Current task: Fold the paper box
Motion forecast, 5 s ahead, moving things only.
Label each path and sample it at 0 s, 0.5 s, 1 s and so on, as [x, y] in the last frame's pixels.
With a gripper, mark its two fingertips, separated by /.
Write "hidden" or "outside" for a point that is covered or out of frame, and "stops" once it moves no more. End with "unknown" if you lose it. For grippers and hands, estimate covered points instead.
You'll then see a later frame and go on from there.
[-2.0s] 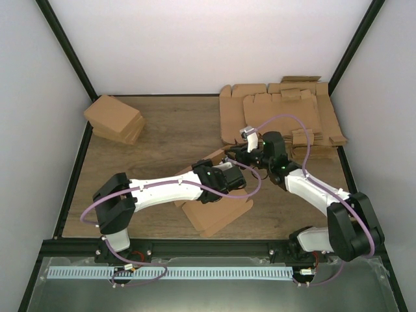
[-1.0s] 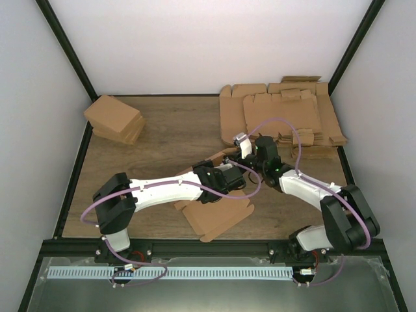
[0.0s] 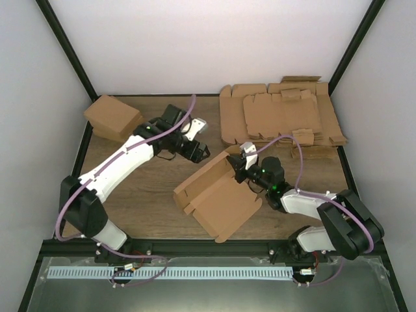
brown cardboard box blank: [219, 194] [217, 196] [216, 196] [208, 189] [209, 192] [210, 191] [210, 189] [209, 190] [208, 192] [211, 189] [211, 189]
robot's left gripper: [194, 146]/[208, 155] [209, 162]/[214, 165] [207, 161]/[212, 164] [200, 156]/[205, 159] [206, 162]/[211, 167] [205, 161]/[210, 166] [203, 158]/[207, 162] stops
robot's right gripper: [227, 157]/[228, 156] [223, 156]/[223, 156] [222, 156]/[223, 155] [221, 159]/[227, 155] [225, 184]/[231, 184] [224, 167]/[234, 168] [218, 161]/[228, 161] [222, 165]/[226, 164] [221, 168]/[223, 167] [211, 168]/[214, 165] [220, 161]/[228, 159]

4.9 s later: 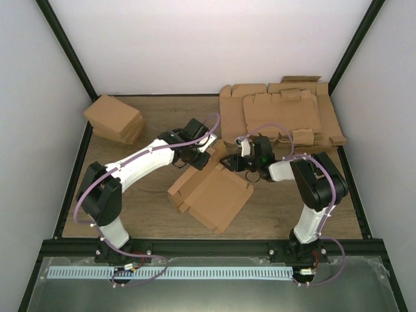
brown cardboard box blank: [211, 189] [211, 189] [211, 190] [211, 191] [211, 194] [211, 194] [209, 196] [207, 195] [207, 196] [206, 197] [206, 199]
robot's left gripper: [201, 158]/[206, 162] [201, 159]/[206, 162] [201, 160]/[206, 163] [202, 161]/[207, 165] [203, 163]/[208, 167] [203, 163]/[208, 167] [202, 162]/[206, 167] [201, 162]/[205, 166] [199, 162]/[204, 166] [202, 165]/[206, 169] [204, 166]/[208, 171]
robot's right gripper: [221, 161]/[228, 159] [218, 162]/[222, 161] [213, 171]/[217, 169] [212, 172]/[217, 170] [215, 178]/[218, 177] [214, 179]/[218, 177] [227, 159]/[235, 154] [219, 149]/[222, 145] [220, 157]/[220, 156] [214, 169]/[219, 164] [214, 185]/[220, 177]

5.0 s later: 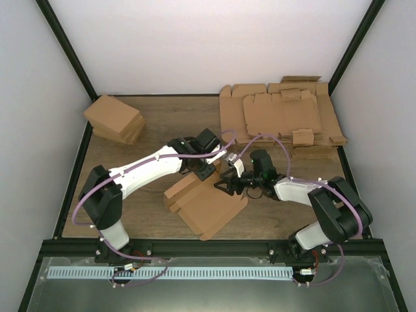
robot's right gripper: [214, 185]/[220, 177] [215, 181]/[220, 175] [218, 177]/[222, 172] [220, 175]/[225, 170] [242, 157]/[249, 153] [224, 157]/[230, 152] [221, 165]/[227, 159] [223, 168]/[229, 162] [225, 172]/[232, 166] [219, 179]/[225, 172] [218, 182]/[225, 173]

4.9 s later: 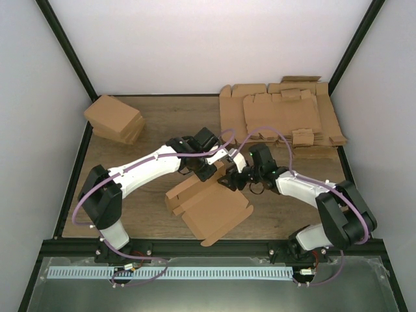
robot's right gripper: [218, 181]/[225, 172] [225, 175]/[234, 166] [241, 163]/[250, 159] [232, 168]/[238, 163] [225, 174]/[231, 168] [222, 176]/[227, 170] [219, 176]/[224, 170] [218, 175]/[221, 171] [217, 171]/[220, 169] [216, 174]/[223, 168] [213, 184]/[221, 175]

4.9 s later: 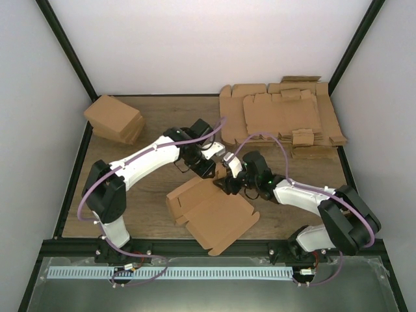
brown cardboard box blank: [213, 210] [207, 215] [216, 209] [216, 206] [213, 196] [212, 190] [212, 187] [213, 183] [217, 181] stops
robot's left gripper: [208, 172]/[213, 175] [206, 176]/[210, 180] [212, 171]/[216, 175] [210, 170]/[217, 175] [192, 161]/[209, 175] [169, 155]/[190, 163] [170, 160]/[185, 165] [176, 164]/[177, 165] [180, 162]/[180, 163] stops
robot's right gripper: [213, 183]/[221, 173] [217, 185]/[220, 180] [225, 173]/[226, 172] [223, 170]/[225, 169] [226, 166]/[227, 166] [234, 158]/[235, 158] [234, 157]/[235, 157] [233, 161]/[234, 160] [231, 160]/[235, 159] [232, 163]/[234, 163] [229, 159]/[237, 158]

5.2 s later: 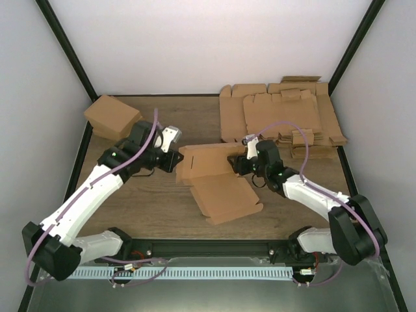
brown cardboard box blank: [218, 181] [212, 174] [201, 171] [195, 172] [193, 169] [189, 161] [198, 154] [207, 160] [213, 165] stops
robot's left gripper: [182, 157]/[182, 157] [179, 142]/[179, 142] [175, 141]/[176, 141] [175, 142]/[176, 143] [175, 142]/[176, 143] [166, 133]/[181, 141] [158, 127]/[171, 129] [157, 147]/[173, 147] [161, 150]/[176, 150] [166, 147]/[181, 147] [174, 145]/[186, 145]
robot's right gripper: [228, 158]/[240, 155] [229, 157]/[248, 148] [223, 161]/[244, 147] [196, 143]/[214, 121] [195, 143]/[197, 138] [199, 134]/[200, 134] [224, 140]/[224, 140] [234, 150]/[234, 150] [237, 154]/[238, 154] stops

